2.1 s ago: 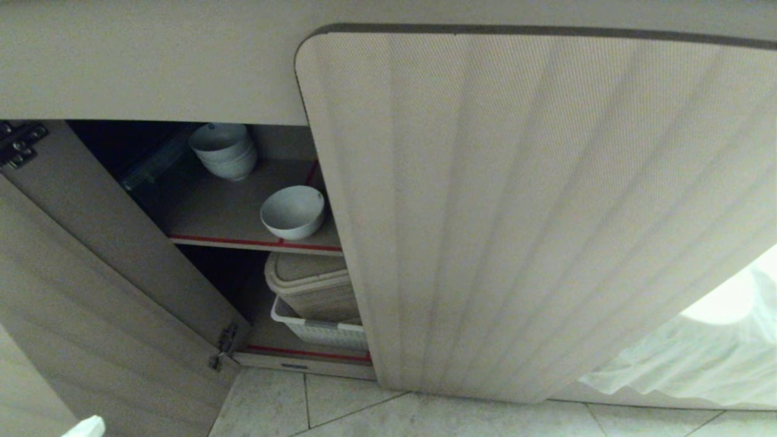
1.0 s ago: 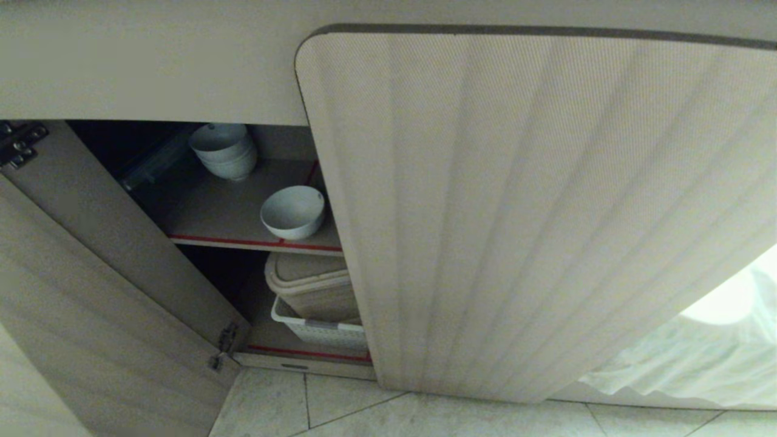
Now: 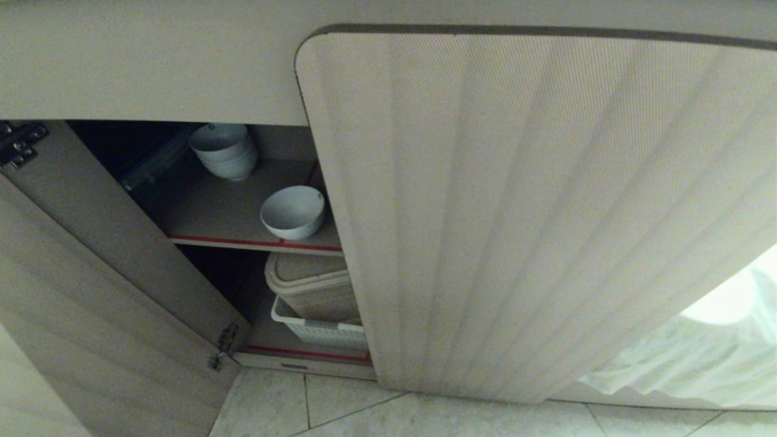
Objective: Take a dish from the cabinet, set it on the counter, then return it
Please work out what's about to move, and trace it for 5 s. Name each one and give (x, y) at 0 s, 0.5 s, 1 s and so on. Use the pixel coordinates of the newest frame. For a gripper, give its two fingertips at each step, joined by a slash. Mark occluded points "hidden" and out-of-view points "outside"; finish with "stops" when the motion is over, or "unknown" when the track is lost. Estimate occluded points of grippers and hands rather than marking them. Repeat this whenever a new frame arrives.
ribbed beige cabinet door: (83, 340) (83, 340) (83, 340) (83, 340) (83, 340) (83, 340) (84, 335) (86, 328) (87, 320) (95, 273) (104, 230)

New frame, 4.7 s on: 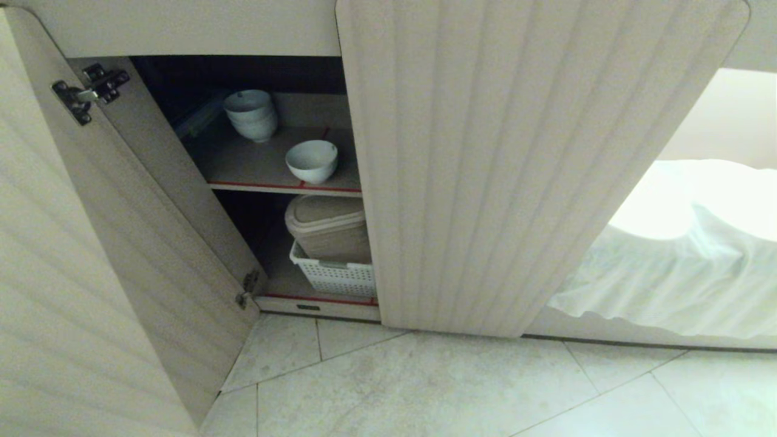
ribbed beige cabinet door: (97, 257) (108, 215) (112, 198) (114, 185) (114, 185) (114, 185) (120, 187) (146, 180) (169, 174) stops

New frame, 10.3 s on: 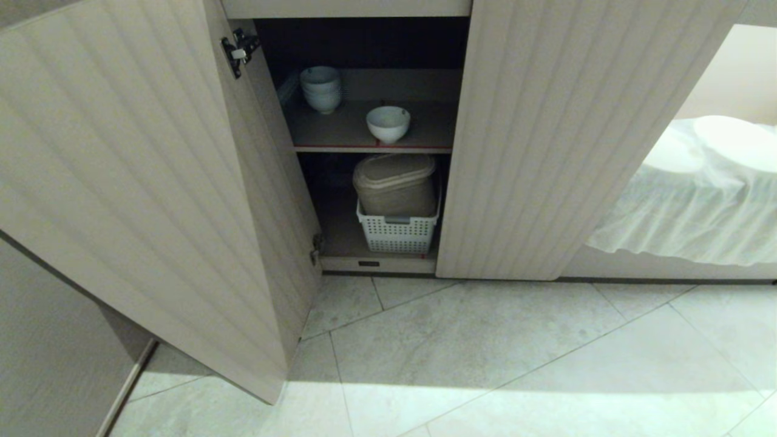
ribbed beige cabinet door: (166, 176) (166, 176) (166, 176) (168, 175) (170, 172) (174, 170) (181, 169) (192, 169) (208, 168) (229, 165) (256, 163)
robot's left gripper: outside (0, 208)/(2, 207) (25, 195)/(26, 194) (41, 199)/(42, 198) (64, 204)/(64, 203) (81, 205)/(81, 204) (104, 211)/(105, 210) (129, 212)/(129, 211) (162, 215)/(163, 214) (208, 214)/(208, 213) (248, 186)/(248, 185)

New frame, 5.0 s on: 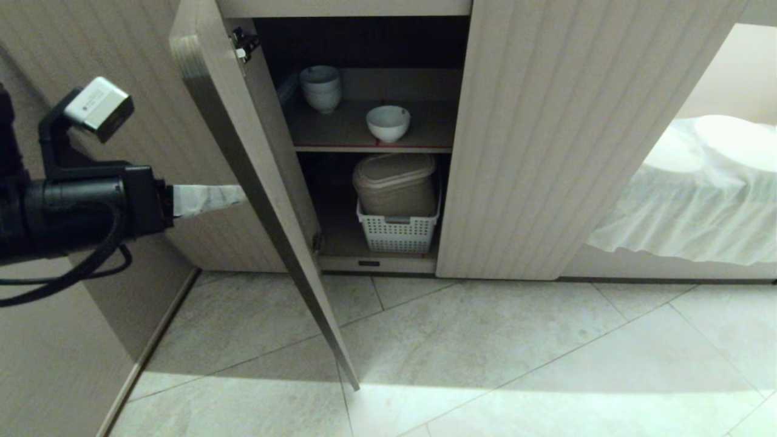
ribbed beige cabinet door: (256, 163) (293, 160) (325, 151) (336, 146) (347, 141) (352, 136) (356, 132) (355, 130) stops
robot's left gripper: (248, 186)/(248, 185) (272, 164)/(273, 163) (308, 135)/(309, 135) (328, 124)/(330, 124) (356, 123)/(357, 122) (379, 112)/(380, 112) (395, 100)/(397, 99) (396, 95)/(398, 94) (382, 85)/(384, 85) (370, 89)/(371, 89) (329, 133)/(331, 134)

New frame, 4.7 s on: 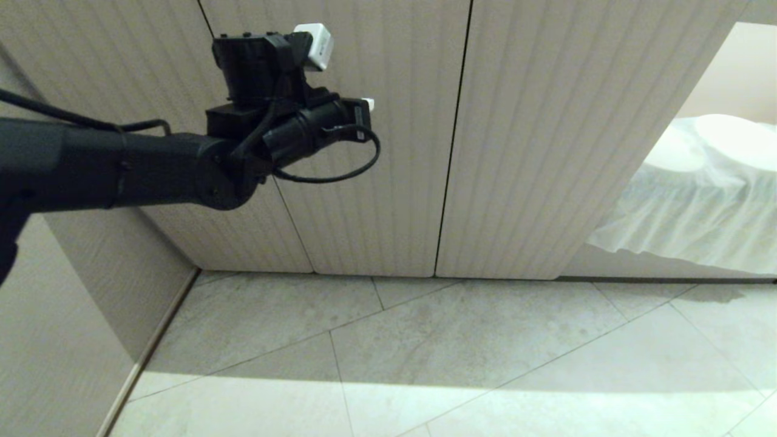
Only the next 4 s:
robot's left gripper: (360, 99)/(362, 99) (308, 152)/(310, 152) (246, 203)/(248, 204) (169, 296)/(171, 297) (109, 400)/(112, 400) outside outside stops

